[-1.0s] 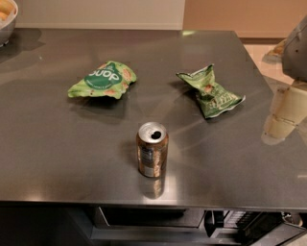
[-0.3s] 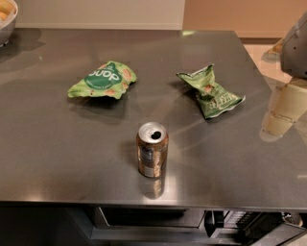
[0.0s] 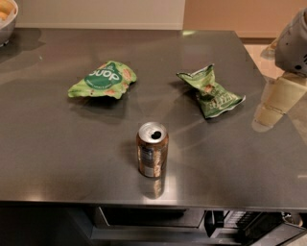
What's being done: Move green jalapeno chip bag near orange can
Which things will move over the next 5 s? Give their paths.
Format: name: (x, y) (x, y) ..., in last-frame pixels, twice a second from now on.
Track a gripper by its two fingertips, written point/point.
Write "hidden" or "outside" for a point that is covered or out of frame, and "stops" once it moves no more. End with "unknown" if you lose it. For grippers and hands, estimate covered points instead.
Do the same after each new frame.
green jalapeno chip bag: (211, 92) (211, 92) (211, 92) (211, 92) (211, 92) (211, 92) (211, 92) (213, 90) (211, 90) (207, 100) (202, 110)
robot gripper with beige fingers: (259, 129)/(263, 55) (248, 117)/(258, 51) (230, 102)/(248, 47) (221, 96)/(242, 43) (216, 98)/(237, 48) (212, 100)/(232, 54) (210, 102)/(227, 61) (213, 98)/(219, 80) (214, 97)/(215, 89) (211, 106)/(213, 99) (209, 116)/(210, 109)

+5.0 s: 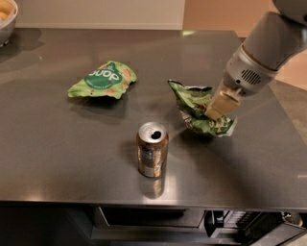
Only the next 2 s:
green jalapeno chip bag: (202, 110) (198, 120) (196, 130) (194, 133) (193, 145)
robot gripper with beige fingers: (209, 116)/(210, 109) (205, 127)/(207, 119) (203, 136)/(205, 127) (203, 142)/(205, 121) (203, 160)/(210, 103)

